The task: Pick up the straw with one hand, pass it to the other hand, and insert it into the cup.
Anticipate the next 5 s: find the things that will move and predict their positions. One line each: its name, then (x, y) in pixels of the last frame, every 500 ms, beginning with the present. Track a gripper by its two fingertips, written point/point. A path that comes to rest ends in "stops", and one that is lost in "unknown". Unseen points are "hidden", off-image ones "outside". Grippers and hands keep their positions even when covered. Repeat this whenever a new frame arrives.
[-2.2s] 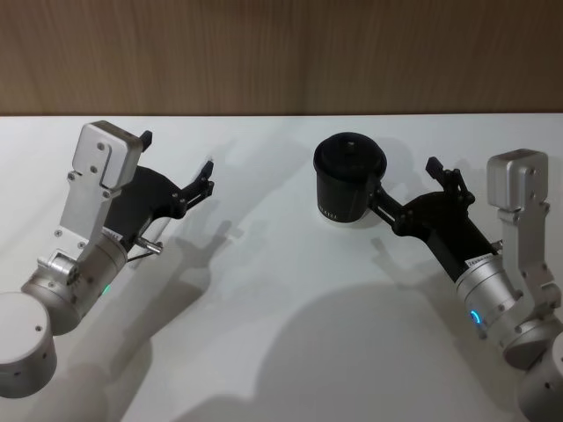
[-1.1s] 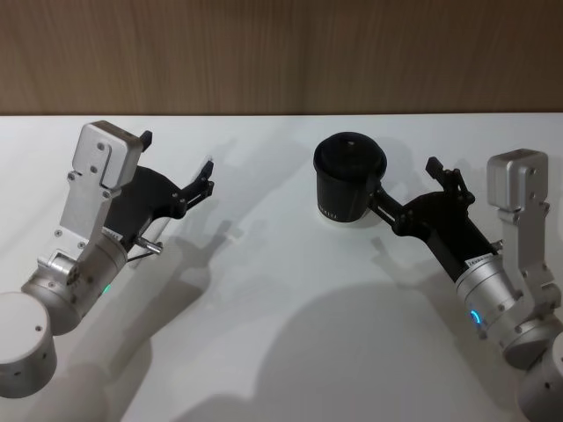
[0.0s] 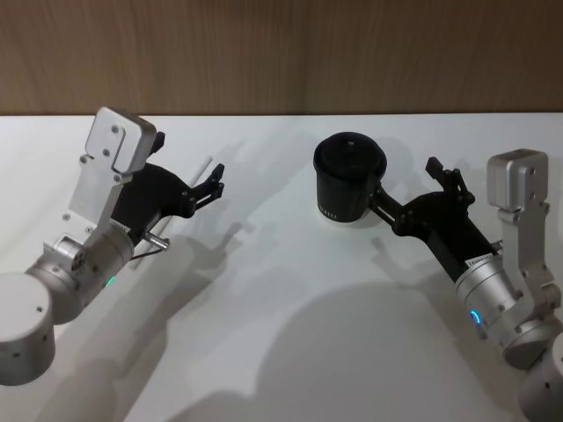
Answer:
robot's left gripper: (162, 136)/(219, 168) (160, 130)/(217, 162) (144, 136)/(201, 165) (138, 156)/(193, 179) (138, 162)/(191, 183) (147, 162)/(196, 186) (149, 168)/(197, 193) (150, 179)/(199, 203) (146, 187)/(196, 211) (140, 197)/(190, 220) (140, 208)/(190, 231)

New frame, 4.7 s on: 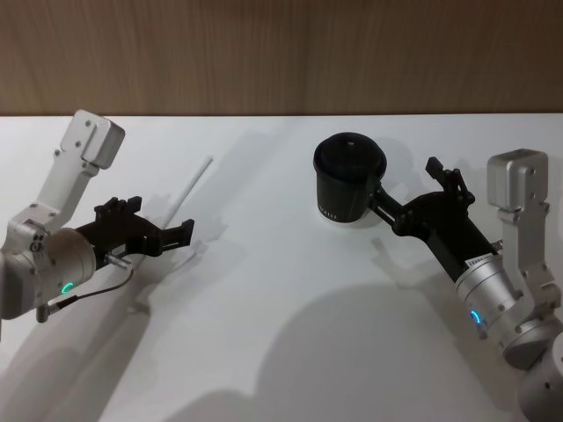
white straw: (172, 212) (172, 212) (174, 213) (176, 214) (194, 218) (193, 218) (200, 190) (216, 135) (232, 79) (250, 30) (273, 7)
robot's left gripper: (139, 202)/(189, 225) (140, 212)/(190, 235) (141, 220)/(189, 243) (153, 231)/(180, 243) (161, 244)/(166, 246) (161, 247)/(163, 248) (168, 221)/(170, 222) (180, 175)/(182, 176) (197, 124)/(198, 125) (221, 77)/(223, 78) (251, 38)/(253, 40)

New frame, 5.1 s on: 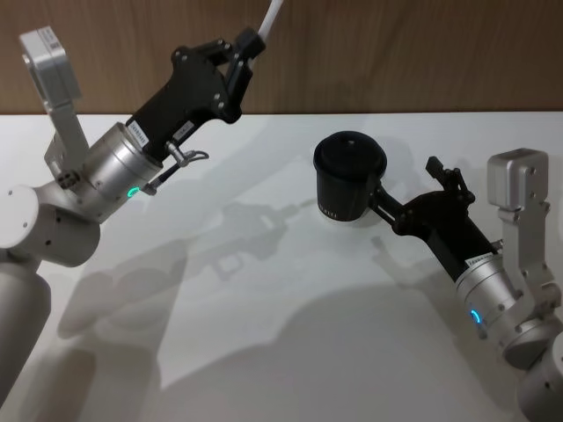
robot's right gripper: (373, 178)/(431, 162) (373, 178)/(431, 162) (379, 165)/(438, 151) (385, 130)/(441, 124) (380, 98)/(425, 106) (371, 59)/(402, 79) (368, 34)/(395, 58) (345, 27)/(377, 46) (313, 15)/(354, 27) (296, 6)/(342, 17) outside/(335, 6)

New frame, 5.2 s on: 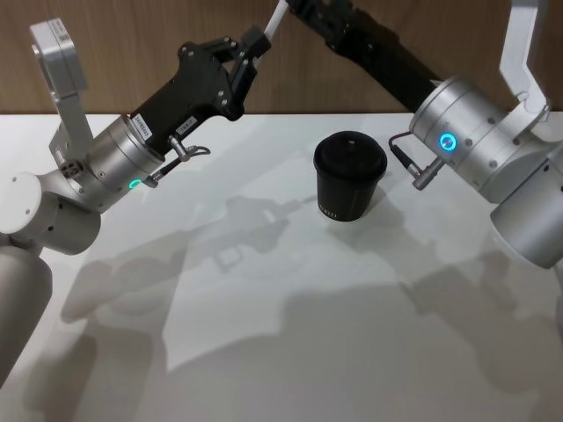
white straw: (285, 0) (285, 0) (285, 0) (285, 0) (284, 0) (284, 0) (288, 0) (291, 0) (335, 0) (352, 18) (363, 36)
robot's left gripper: (261, 32)/(262, 34) (261, 32)/(262, 34) (261, 32)/(262, 34) (261, 32)/(262, 34) (261, 32)/(262, 34) (260, 28)/(266, 35) (256, 16)/(278, 42) (246, 7)/(287, 54) stops
robot's right gripper: outside outside outside outside outside outside outside outside outside (354, 8)/(356, 8) (360, 28)/(362, 27)

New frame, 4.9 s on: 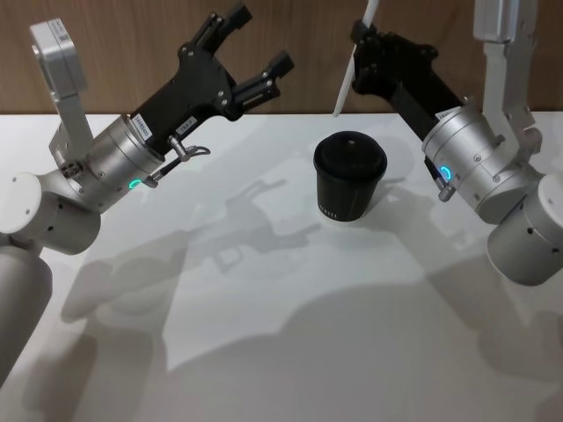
white straw: (362, 34) (365, 42) (370, 48) (373, 52) (369, 57) (364, 65) (361, 68) (362, 67) (366, 62) (365, 63) (361, 69)
robot's right gripper: (359, 25)/(361, 24) (361, 34)/(363, 33) (366, 41)/(368, 41) (370, 42)/(372, 41) (363, 49)/(366, 48) (360, 57)/(362, 56) (356, 61)/(358, 61) (357, 58)/(359, 58) (361, 53)/(364, 52) (361, 53)/(363, 52) (357, 60)/(359, 60)

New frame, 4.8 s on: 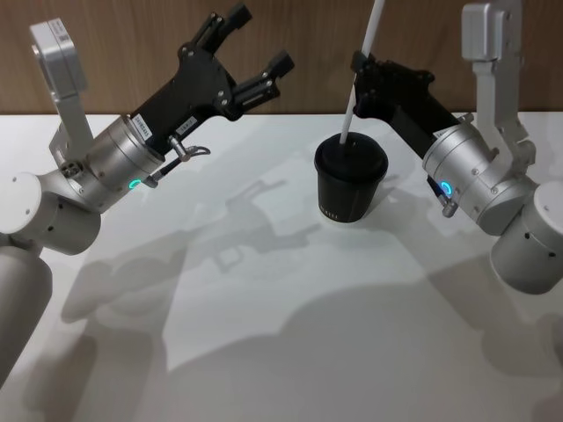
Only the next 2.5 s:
white straw: (362, 66) (360, 73) (365, 80) (335, 113) stops
black lidded cup: (350, 176) (339, 170) stops
robot's right gripper: (358, 57)/(361, 56) (356, 71)/(358, 70) (360, 77)/(363, 76) (351, 78)/(373, 73) (347, 73)/(396, 59) (368, 96)/(427, 77)

